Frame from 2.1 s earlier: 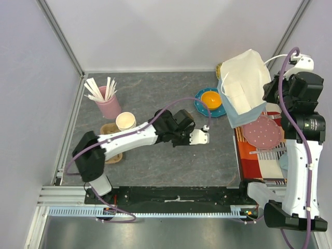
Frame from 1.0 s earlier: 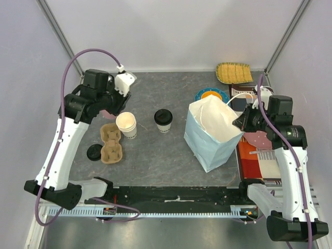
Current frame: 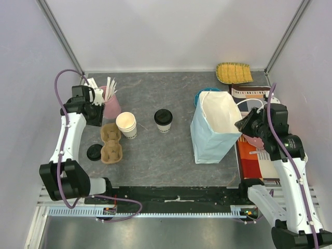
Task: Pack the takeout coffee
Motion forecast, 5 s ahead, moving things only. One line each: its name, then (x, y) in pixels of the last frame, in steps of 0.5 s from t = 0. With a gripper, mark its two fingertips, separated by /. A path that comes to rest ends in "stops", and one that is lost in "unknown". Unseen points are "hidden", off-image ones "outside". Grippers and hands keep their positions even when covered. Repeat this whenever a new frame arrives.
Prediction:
light blue paper bag: (215, 127) (212, 132) (210, 136) stops
brown cardboard cup carrier: (111, 143) (111, 143) (111, 143) (110, 143) (110, 143) (108, 146) (105, 146) (98, 134) (100, 109) (109, 93) (118, 87)
robot's left gripper: (92, 123)/(101, 124) (97, 133)/(105, 134) (101, 132)/(109, 133) (104, 135)/(109, 135) (94, 130)/(102, 131) (101, 134)/(103, 134) (100, 132)/(100, 132) (91, 118)/(91, 118) (83, 95)/(83, 95) (96, 77)/(96, 77) (100, 71)/(100, 71)
robot's right gripper: (236, 124)/(236, 124) (235, 131)/(235, 131) (225, 124)/(240, 131) (227, 117)/(244, 123) (228, 115)/(246, 120) (229, 115)/(247, 120) (231, 113)/(250, 118) (236, 106)/(256, 110) (233, 93)/(252, 91) (196, 68)/(206, 66) (137, 92)/(149, 83)

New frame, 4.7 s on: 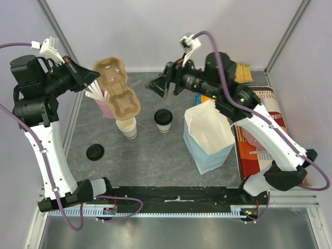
brown cardboard cup carrier: (117, 88) (119, 86) (119, 85) (126, 82) (158, 71) (194, 75) (205, 99) (206, 113) (206, 122) (205, 129) (204, 134)
robot's left gripper: (99, 73)/(99, 73) (100, 71)/(100, 71) (100, 70)/(100, 70) (102, 71)/(102, 71) (113, 79)/(122, 80) (152, 95)/(159, 105) (173, 107)/(171, 121) (186, 114)/(180, 126) (189, 124)/(186, 130) (186, 127)/(186, 127) (186, 128)/(186, 128)
robot's right gripper: (147, 83)/(160, 74) (135, 95)/(144, 88) (135, 96)/(138, 93) (136, 92)/(136, 92) (173, 74)/(173, 74) (212, 78)/(212, 78) (220, 113)/(220, 113) (220, 120)/(220, 120) (219, 128)/(219, 128) (217, 136)/(217, 136) (216, 142)/(216, 142)

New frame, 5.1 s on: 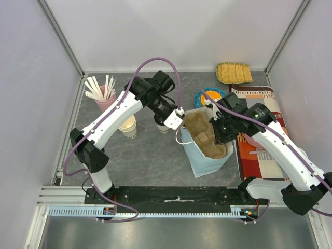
brown cardboard cup carrier: (204, 135) (204, 139) (203, 142) (203, 144) (203, 144) hidden (204, 146) (204, 146) (204, 146) (204, 146) hidden
robot's right gripper: (217, 142)/(217, 142) (215, 149)/(215, 149) (209, 153)/(209, 153) (209, 156)/(209, 156) (206, 155)/(212, 153) (202, 148)/(217, 142) (201, 136)/(220, 129) (199, 125)/(217, 117) (195, 120)/(212, 113) (199, 128)/(212, 123) (197, 130)/(210, 123)

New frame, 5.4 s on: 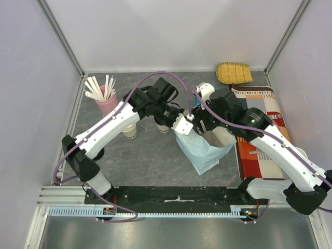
light blue paper bag: (205, 142) (203, 146) (201, 150) (200, 153) (202, 151) (202, 151) (203, 152) (205, 153) (206, 154) (202, 150) (199, 145)
brown cardboard cup carrier: hidden hidden hidden (204, 150) (202, 149) (202, 151) (204, 157) (203, 159) (201, 159) (199, 154) (198, 150)
robot's left gripper: (184, 126)/(184, 126) (181, 131)/(181, 131) (180, 157)/(180, 157) (178, 170)/(178, 170) (183, 165)/(183, 165) (183, 166)/(183, 166) (184, 166)/(184, 166) (182, 160)/(182, 160) stops
robot's right gripper: (192, 126)/(206, 116) (198, 124)/(204, 120) (197, 134)/(199, 132) (193, 145)/(197, 142) (181, 139)/(184, 136) (194, 155)/(194, 155) (195, 156)/(195, 156) (199, 154)/(199, 154) (203, 164)/(203, 164) (208, 164)/(208, 164) (207, 152)/(207, 152)

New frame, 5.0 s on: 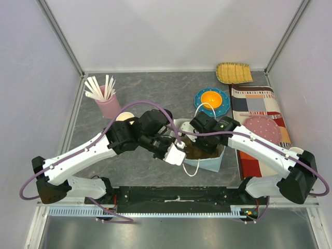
light blue paper bag: (199, 145) (193, 144) (192, 143) (194, 146) (195, 149) (195, 149) (197, 143) (200, 125) (203, 162) stops
brown cardboard cup carrier: (198, 149) (194, 150) (193, 151) (194, 154) (194, 157) (194, 157) hidden (194, 132) (198, 167) stops
robot's left gripper: (181, 158)/(181, 158) (182, 156)/(182, 156) (182, 156)/(182, 156) (182, 156)/(182, 156) (181, 156)/(181, 156) (181, 156)/(181, 156) (179, 143)/(179, 143) (187, 126)/(187, 126) (186, 158)/(186, 158) (183, 161)/(183, 161) (180, 161)/(180, 161)
robot's right gripper: (206, 151)/(206, 151) (206, 150)/(206, 150) (205, 149)/(205, 149) (201, 143)/(201, 143) (197, 138)/(197, 138) (197, 138)/(197, 138) (190, 133)/(192, 129) (194, 125)/(198, 120) (201, 138)/(206, 134) (195, 147)/(200, 139) (199, 159)/(198, 146)

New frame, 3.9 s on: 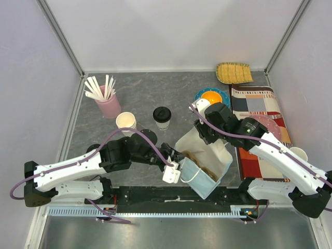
robot's left gripper: (185, 157)/(185, 157) (184, 160)/(184, 160) (180, 161)/(180, 161) (182, 155)/(182, 155) (185, 151)/(185, 151) (182, 150)/(176, 159) (172, 142)/(167, 163) (167, 102)/(174, 126) (186, 110)/(191, 124) (188, 122)/(193, 134) (191, 130)/(192, 133)
robot's right gripper: (201, 135)/(205, 131) (195, 146)/(200, 139) (198, 157)/(197, 144) (196, 151)/(195, 135) (193, 118)/(208, 106) (199, 127)/(219, 121) (202, 110)/(224, 108) (214, 122)/(235, 122) (210, 111)/(229, 117) (220, 120)/(238, 129) (214, 117)/(234, 126)

